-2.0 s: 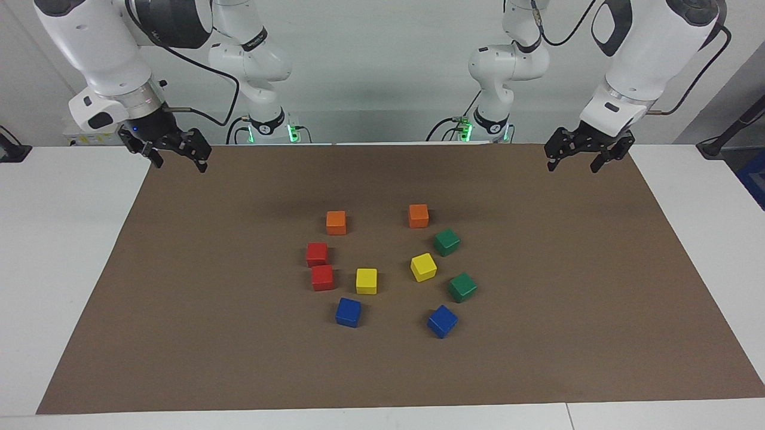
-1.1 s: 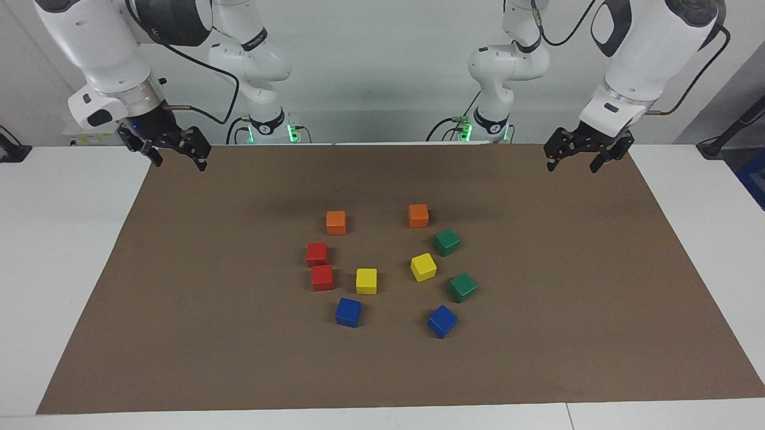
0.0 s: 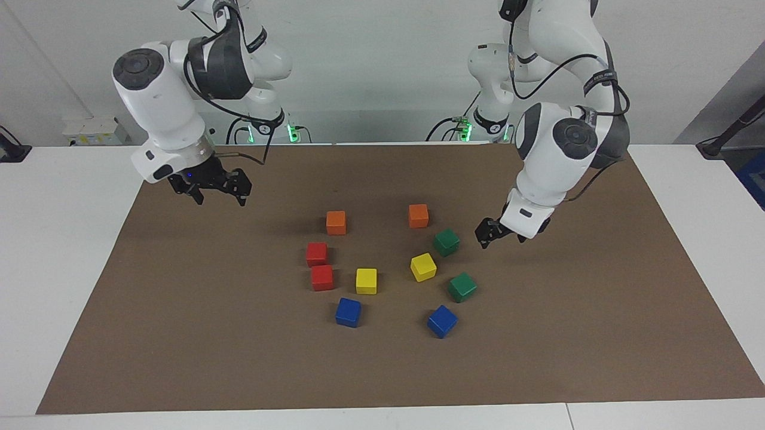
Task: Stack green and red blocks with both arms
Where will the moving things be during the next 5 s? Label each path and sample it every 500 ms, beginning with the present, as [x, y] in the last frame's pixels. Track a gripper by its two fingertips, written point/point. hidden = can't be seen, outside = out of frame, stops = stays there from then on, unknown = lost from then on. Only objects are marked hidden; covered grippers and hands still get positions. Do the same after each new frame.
red block: [317, 254] [317, 254] [317, 254] [317, 254] [317, 254] [317, 254] [317, 254] [316, 254] [315, 254] [311, 248] [265, 245]
green block: [447, 242] [447, 242] [447, 242] [447, 242] [447, 242] [447, 242] [447, 242] [447, 243] [446, 244] [459, 243] [527, 242]
robot's left gripper: [485, 246]/[519, 240] [455, 257]/[486, 246] [455, 258]/[484, 244] [451, 260]/[478, 245] [442, 255]/[470, 242] [438, 253]/[466, 241] [437, 253]/[464, 241] [433, 250]/[460, 239] [437, 250]/[453, 243] [450, 248]/[467, 243] [520, 246]/[539, 244]
robot's right gripper: [204, 203]/[243, 204] [255, 230]/[290, 232] [274, 229]/[308, 231] [285, 230]/[319, 231] [288, 238]/[321, 239] [295, 242]/[327, 243] [301, 245]/[333, 245] [300, 250]/[332, 250] [306, 252]/[325, 252] [303, 243]/[322, 244] [255, 240]/[276, 239]

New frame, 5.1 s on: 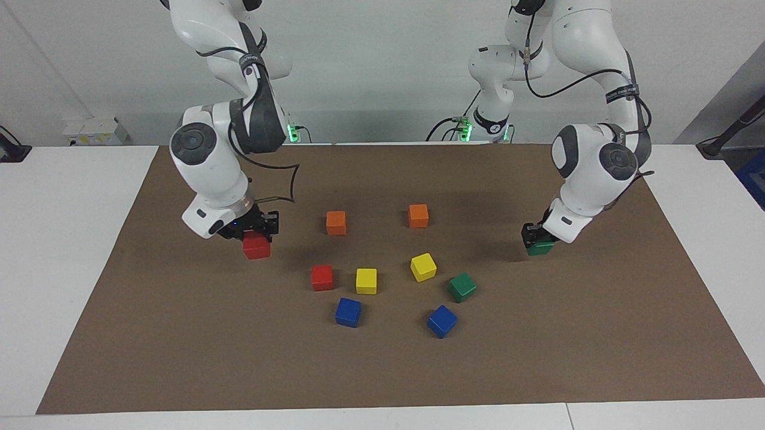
red block: [256, 245] [228, 244] [216, 245] [216, 249] [219, 254] stops
green block: [539, 242] [562, 251] [570, 262] stops
robot's left gripper: [530, 246]/[548, 244] [552, 255]/[570, 254] [561, 264]/[579, 264] [559, 265]/[577, 265] [558, 266]/[576, 265] [555, 266]/[580, 264] [558, 267]/[590, 264] [531, 272]/[561, 262] [475, 275]/[503, 261] [452, 296]/[481, 279] [458, 298]/[486, 281]
robot's right gripper: [245, 241]/[267, 239] [218, 241]/[239, 237] [209, 242]/[228, 240] [209, 246]/[228, 245] [211, 250]/[230, 249] [213, 252]/[232, 252] [214, 255]/[233, 254] [211, 254]/[236, 253] [211, 249]/[244, 248] [213, 244]/[250, 242] [264, 238]/[301, 233]

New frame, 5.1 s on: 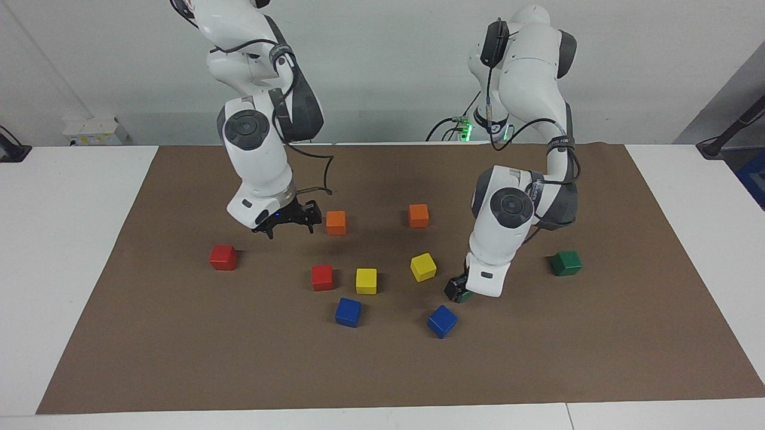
red block: [323, 277] [323, 277] [323, 277] [323, 277] [323, 277] [323, 277] [323, 277] [323, 277] [323, 277] [320, 277] [302, 276]
green block: [463, 287] [463, 287] [463, 287] [463, 287] [463, 287] [463, 287] [468, 286] [502, 276] [557, 264] [584, 260] [588, 254]
robot's left gripper: [457, 298]/[486, 282] [453, 298]/[481, 282] [451, 298]/[479, 283] [448, 300]/[476, 285] [448, 300]/[475, 285] [451, 299]/[472, 288] [455, 297]/[471, 288] [494, 281]/[511, 274] [547, 272]/[567, 270] [573, 265]/[593, 265] [575, 260]/[593, 258]
robot's right gripper: [272, 236]/[309, 231] [281, 239]/[318, 235] [283, 255]/[319, 251] [280, 250]/[316, 247] [276, 255]/[312, 253] [280, 259]/[317, 257] [298, 266]/[333, 262] [300, 274]/[334, 271] [305, 274]/[338, 270] [310, 276]/[333, 274] [297, 274]/[317, 273]

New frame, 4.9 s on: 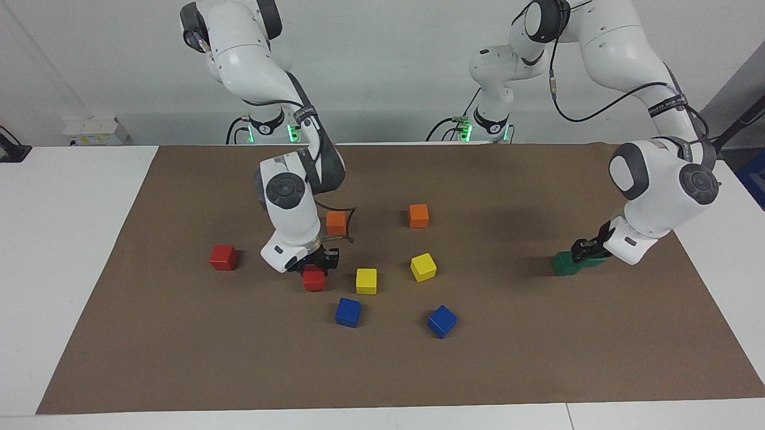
red block: [314, 278] [262, 267] [232, 250] [209, 243] [211, 245] [215, 247] stops
robot's left gripper: [578, 260]/[596, 259] [571, 258]/[589, 257] [567, 262]/[585, 261] [568, 262]/[586, 260] [568, 261]/[586, 260] [567, 261]/[585, 260] [566, 261]/[584, 260] [561, 260]/[593, 257] [570, 245]/[603, 243] [581, 202]/[616, 199] [577, 187]/[613, 186]
robot's right gripper: [305, 275]/[325, 273] [253, 263]/[275, 261] [222, 247]/[244, 245] [200, 238]/[221, 238] [204, 240]/[224, 240] [208, 243]/[227, 243] stops

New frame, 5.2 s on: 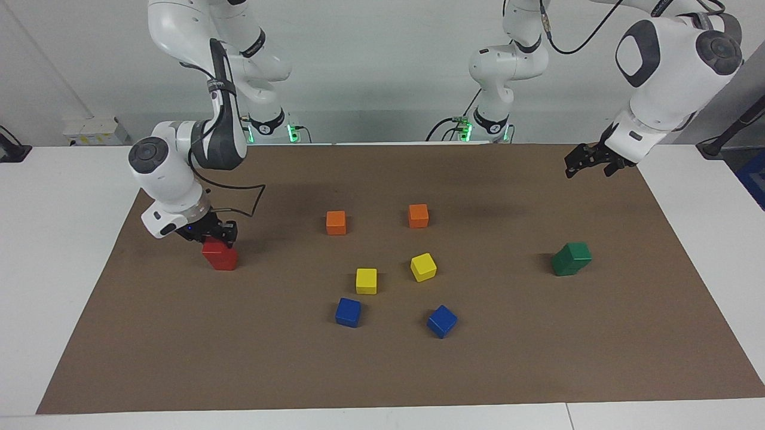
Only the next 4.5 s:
robot's right gripper: [209, 245]/[229, 246] [204, 244]/[232, 245] [194, 246]/[228, 247] [168, 240]/[209, 240] [163, 186]/[205, 187] [163, 169]/[207, 170] [160, 161]/[202, 162] [159, 160]/[201, 161] [145, 159]/[187, 161] [140, 158]/[182, 161]

